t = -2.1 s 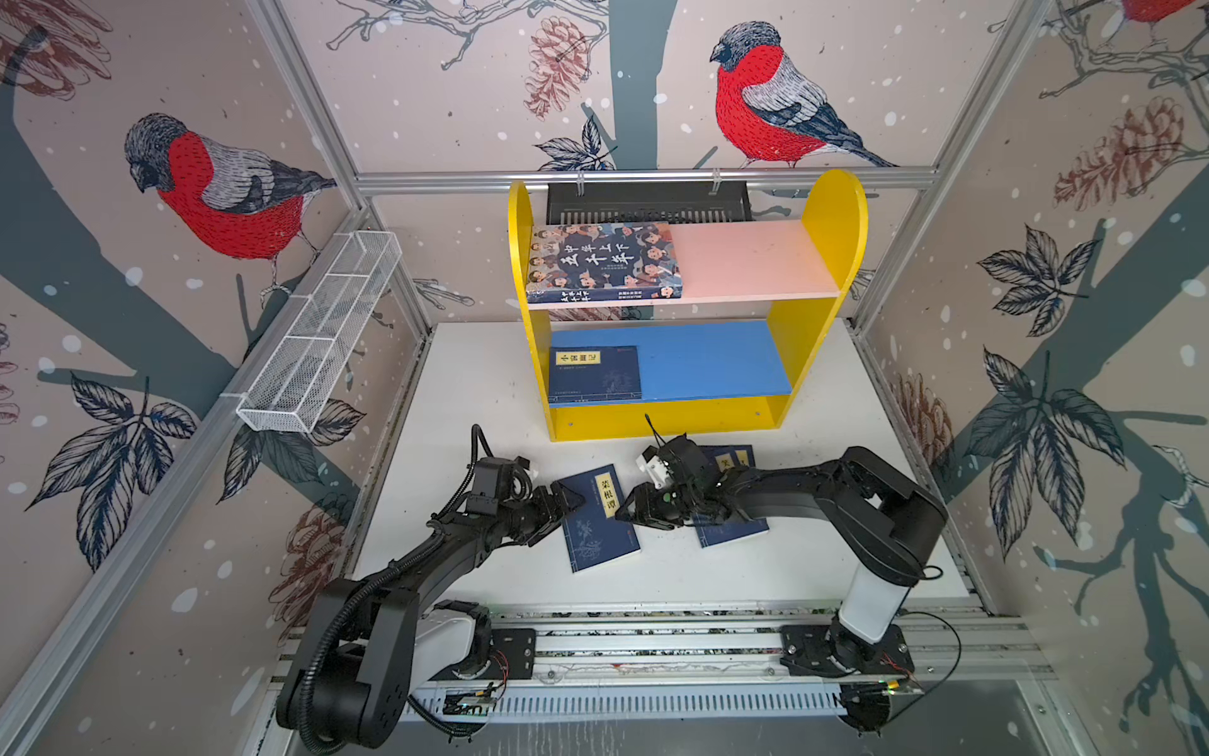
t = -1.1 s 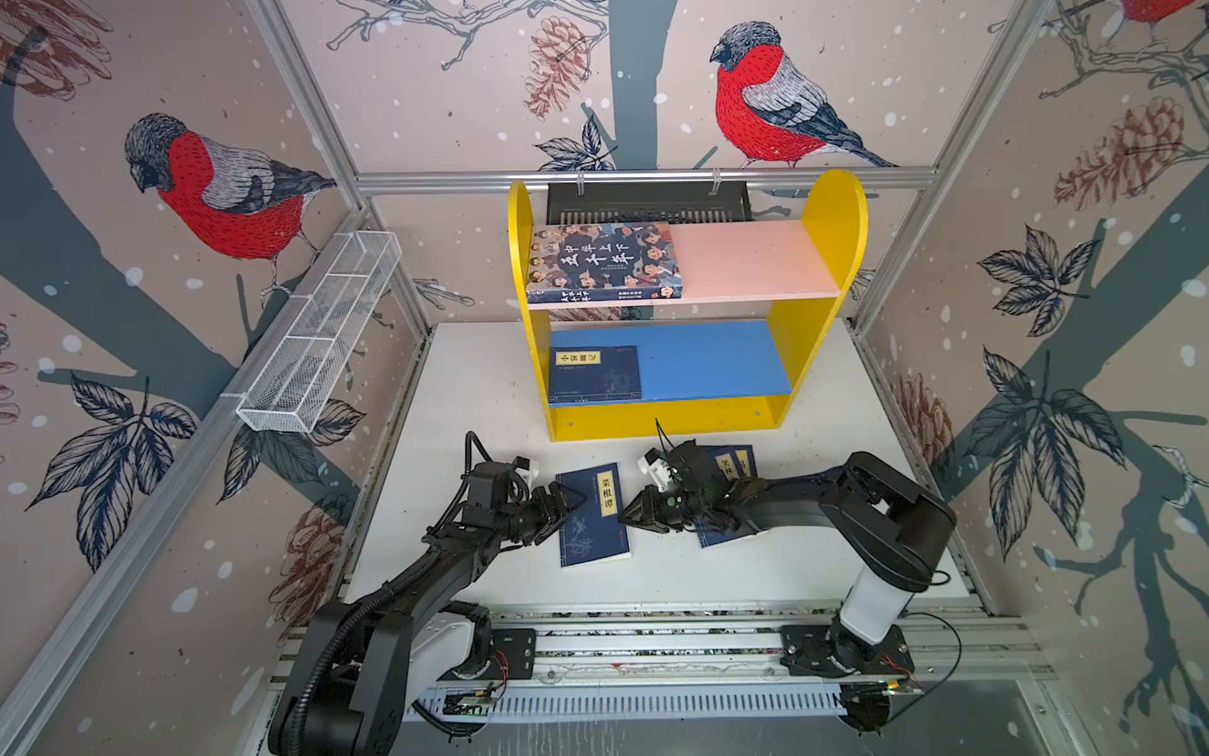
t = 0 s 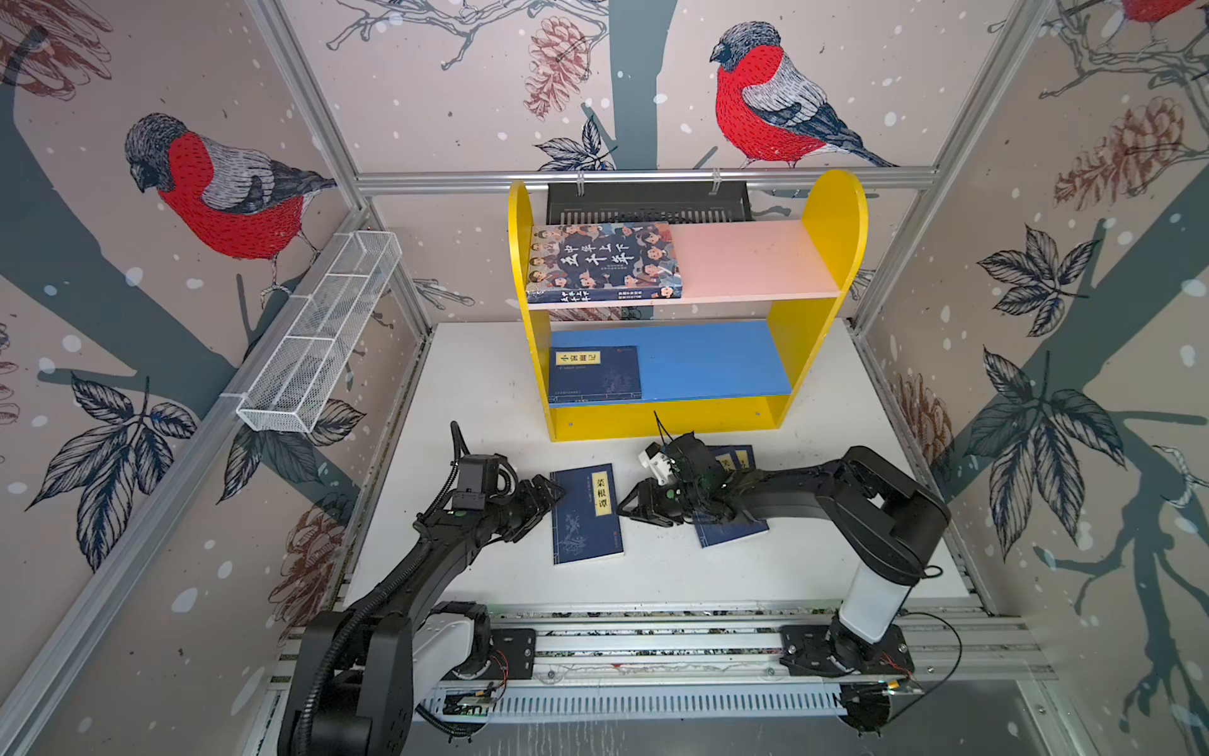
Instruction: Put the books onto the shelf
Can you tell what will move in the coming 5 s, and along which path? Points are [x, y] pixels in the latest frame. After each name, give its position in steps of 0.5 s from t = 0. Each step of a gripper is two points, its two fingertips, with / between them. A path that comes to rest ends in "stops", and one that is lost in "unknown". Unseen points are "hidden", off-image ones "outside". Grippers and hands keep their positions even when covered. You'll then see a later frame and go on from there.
navy book with yellow label: [586, 514] [587, 514] [591, 512] [591, 511] [592, 508] [587, 504] [584, 497] [570, 481] [569, 476] stops
robot's left gripper: [542, 515]/[565, 492] [552, 520]/[576, 499] [557, 518]/[579, 497] [556, 513]/[577, 493] [552, 518]/[573, 495] [564, 517]/[576, 499] [572, 497]/[574, 494] [557, 484]/[559, 481] [555, 478]/[557, 475] stops
robot's right gripper: [617, 511]/[630, 516] [611, 510]/[625, 515] [613, 513]/[618, 515] [616, 510]/[618, 511] [615, 505]/[617, 506] [613, 503]/[614, 503] [611, 499]/[618, 504] [623, 491]/[636, 497] [617, 511]/[633, 518] [592, 526]/[609, 536] [579, 509]/[590, 523]

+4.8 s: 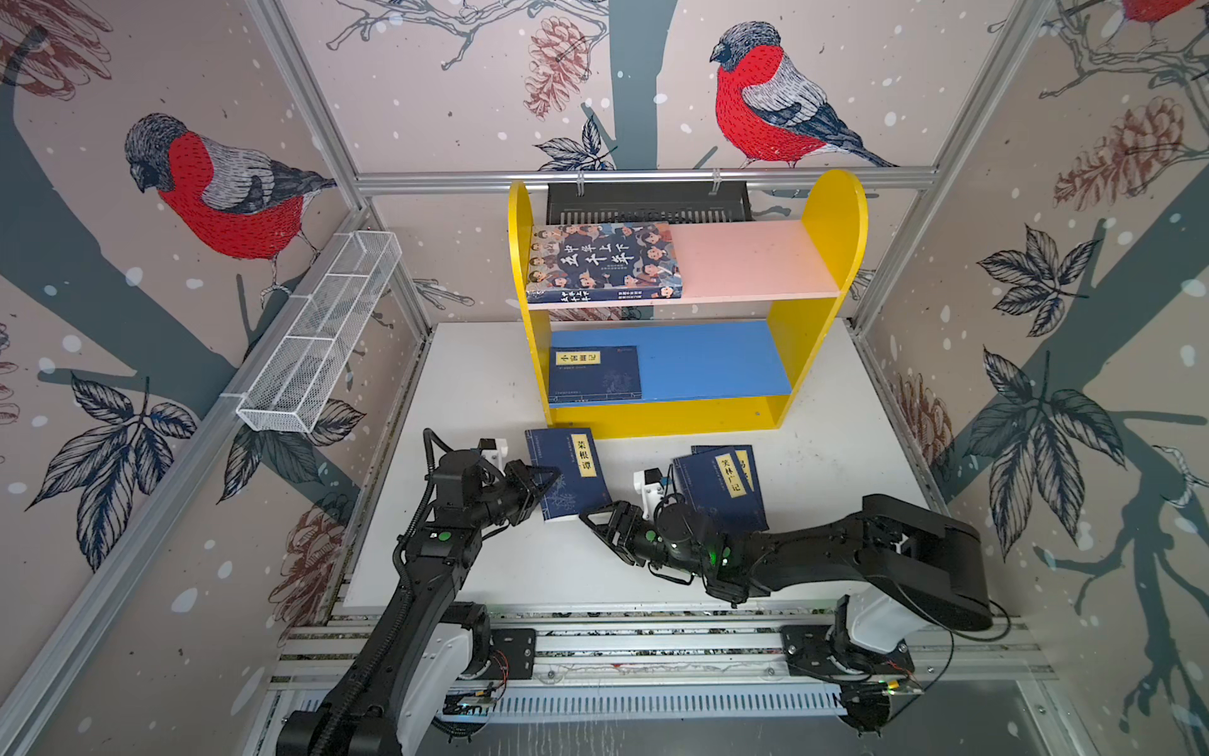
navy book with yellow label: [567, 472] [567, 471] [568, 470] [565, 469] [561, 473] [571, 479] [596, 481] [629, 475] [630, 496] [620, 501] [616, 486]
robot's left gripper: [557, 474]/[558, 471] [556, 473]/[558, 470] [556, 473]/[558, 469] [553, 479]/[559, 463] [547, 479]/[558, 456] [547, 481]/[560, 457] [556, 477]/[569, 457] [564, 469]/[578, 463] [576, 480]/[582, 473] [588, 487]/[590, 485] [588, 476]/[588, 475]
robot's right gripper: [581, 515]/[594, 528] [578, 501]/[587, 516] [577, 495]/[581, 504] [581, 493]/[581, 495] [572, 500]/[573, 502] [586, 500]/[587, 502] [618, 497]/[620, 498] [658, 492]/[659, 493] [666, 512]/[666, 511] [658, 510]/[658, 509] [659, 497]/[665, 494]

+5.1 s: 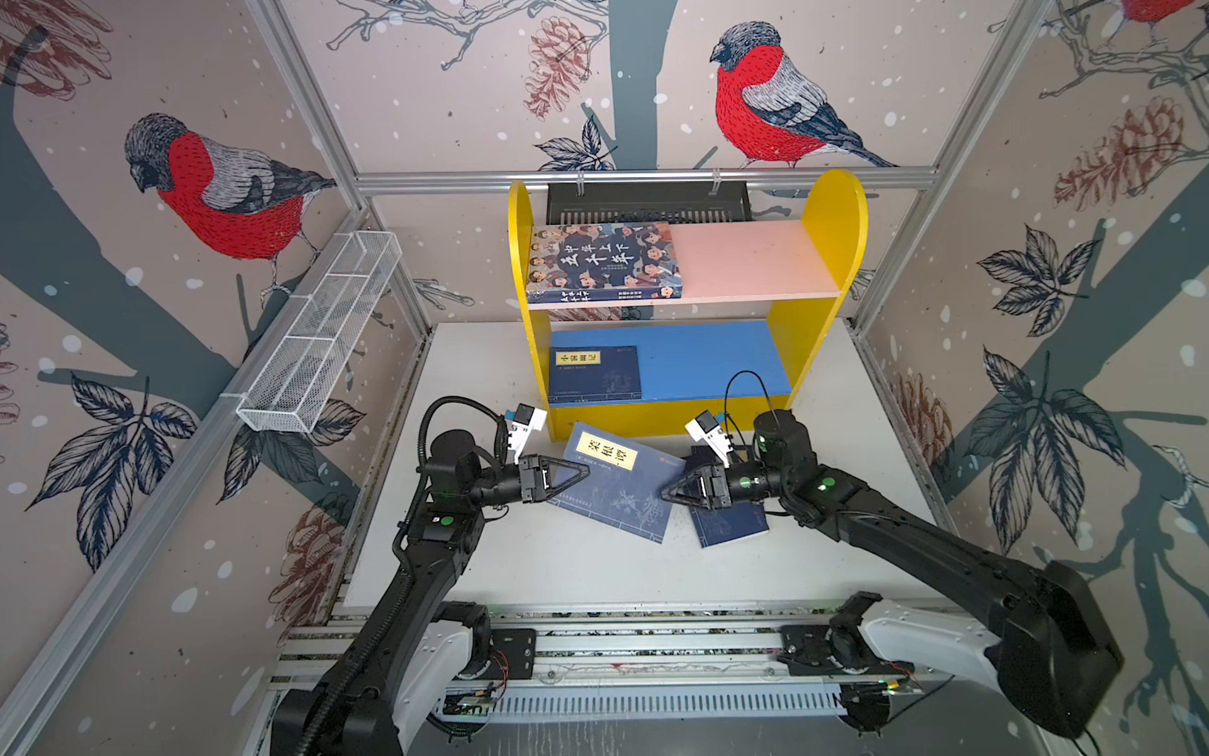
navy book with yellow label: [616, 482] [614, 461] [608, 446] [605, 445] [610, 430] [620, 416] [628, 393] [636, 370] [620, 362] [608, 362] [603, 366]
robot's left gripper: [587, 470]/[588, 470] [583, 452]/[584, 451] [578, 442]/[578, 440] [574, 444]/[575, 442] [570, 443]/[571, 441] [553, 442]/[567, 434] [537, 428]/[563, 429] [540, 431]/[565, 434] [543, 435]/[567, 437] stops
robot's right gripper: [662, 494]/[668, 493] [652, 480]/[654, 482] [639, 475]/[640, 477] [634, 474]/[634, 474] [631, 468]/[631, 469] [647, 440]/[648, 440] [673, 413]/[674, 414] [666, 388]/[667, 389] [643, 377]/[643, 378] [631, 379]/[632, 380] [628, 383]/[629, 384]

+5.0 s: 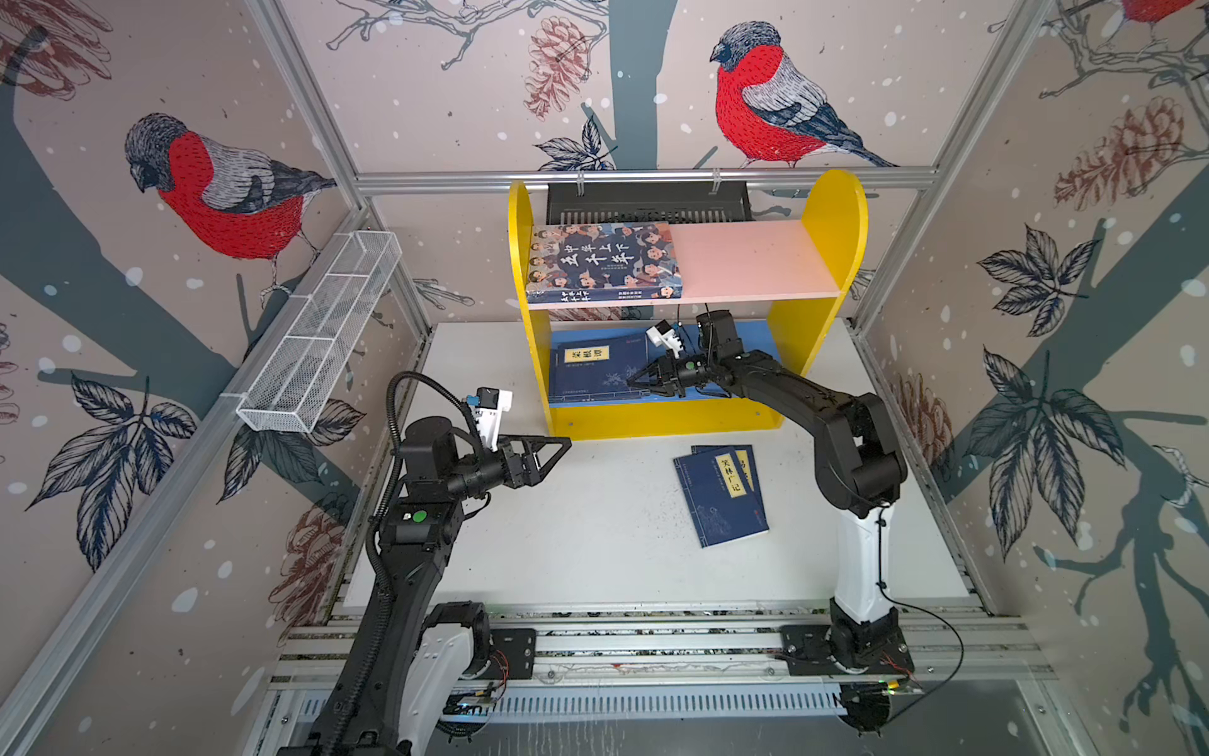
robot's left gripper: [546, 439]/[569, 442] [546, 439]/[569, 442] [546, 440]/[569, 443] [531, 427]/[563, 433] [507, 419]/[548, 427] [507, 420]/[546, 428] [514, 415]/[552, 426] [513, 404]/[551, 414] stops
robot's right gripper: [628, 383]/[629, 384] [628, 380]/[632, 386] [636, 375]/[647, 382] stops

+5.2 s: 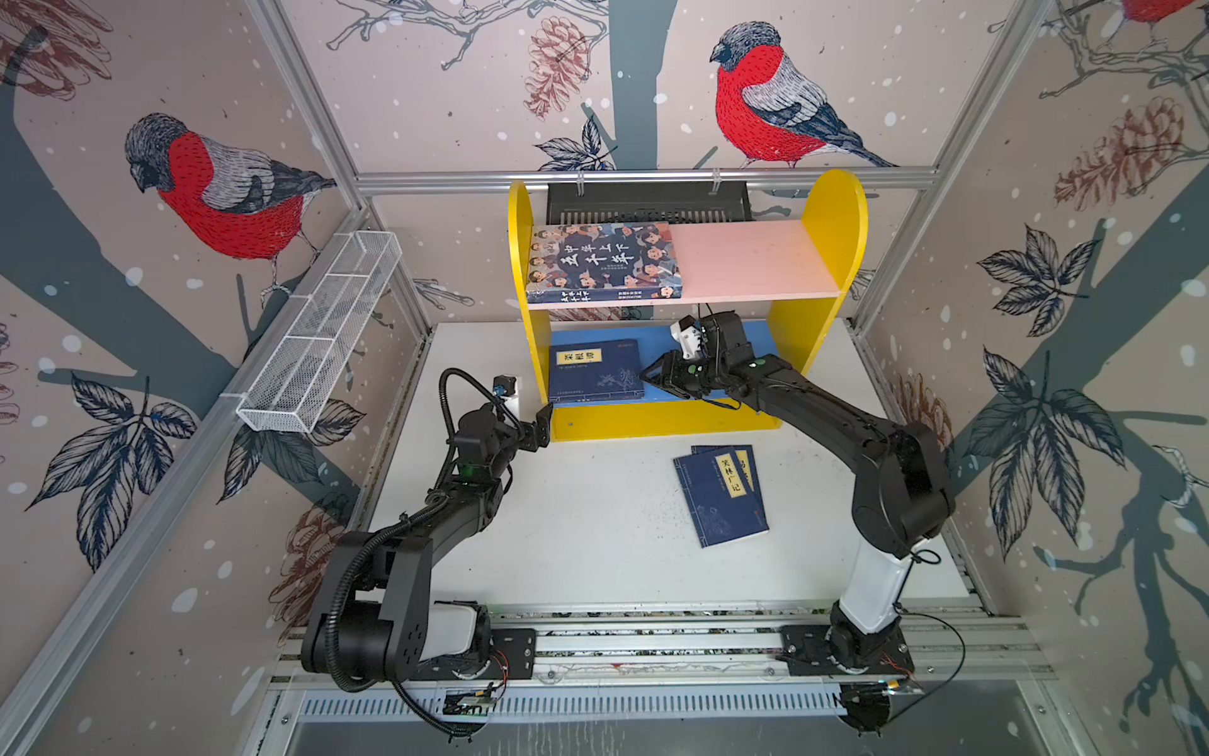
navy book with yellow label: [722, 499] [722, 499] [722, 499] [722, 499] [722, 499] [722, 499] [722, 499] [722, 499] [707, 499] [678, 501] [647, 506]
robot's left gripper: [514, 398]/[551, 405] [511, 397]/[548, 402] [510, 395]/[547, 396] [514, 413]/[550, 411] [523, 419]/[557, 415] [544, 440]/[575, 438] [564, 469]/[589, 463] [573, 473]/[596, 463] [580, 482]/[602, 474] [580, 487]/[602, 480] [574, 491]/[598, 485]
robot's right gripper: [640, 375]/[650, 380] [639, 373]/[649, 378] [637, 372]/[646, 376] [634, 374]/[639, 376] [642, 372]/[656, 379] [670, 435]/[689, 440] [742, 464]/[763, 478] [732, 469]/[753, 480] [709, 479]/[730, 486] [686, 483]/[707, 488] [654, 491]/[673, 493]

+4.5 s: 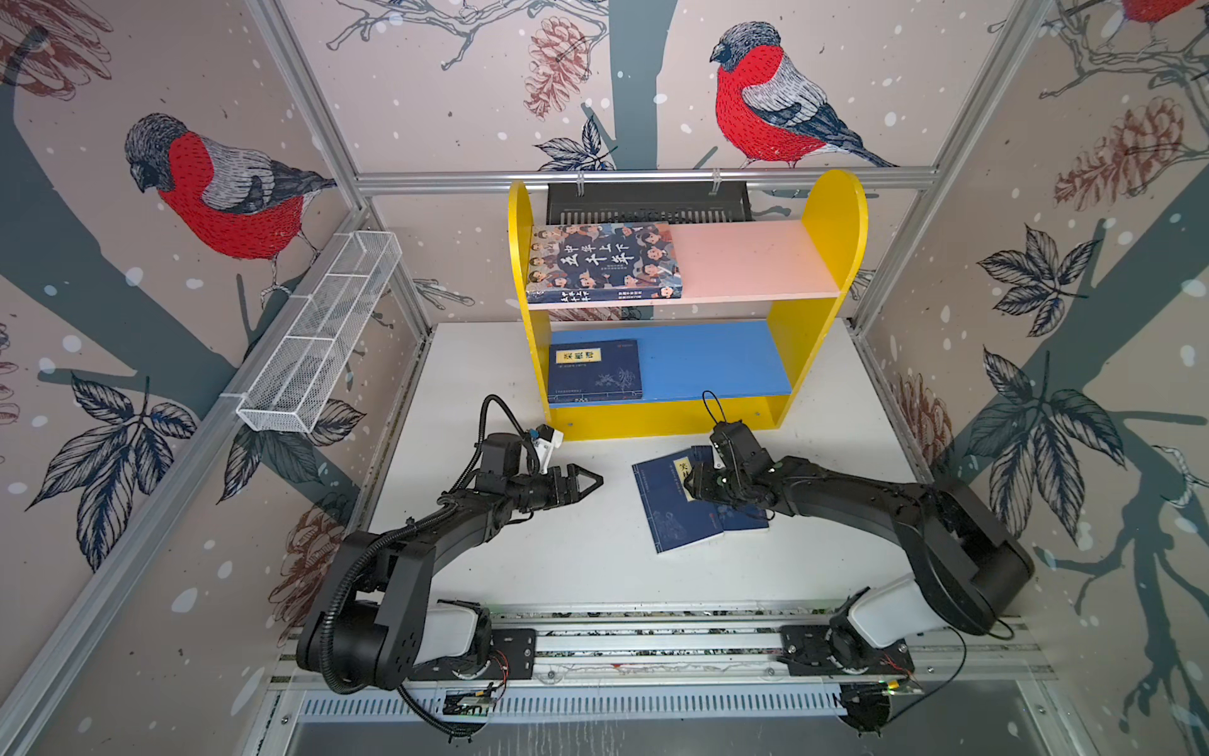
navy book with yellow label: [676, 501] [645, 506] [640, 507] [633, 510] [623, 514] [617, 514] stops
robot's right gripper: [685, 484]/[705, 488] [652, 491]/[672, 493] [658, 488]/[678, 492] [646, 492]/[665, 496] [640, 501]/[654, 505] [646, 504]/[650, 505] [641, 498]/[647, 501] [649, 511]/[660, 515] [638, 517]/[649, 522] stops

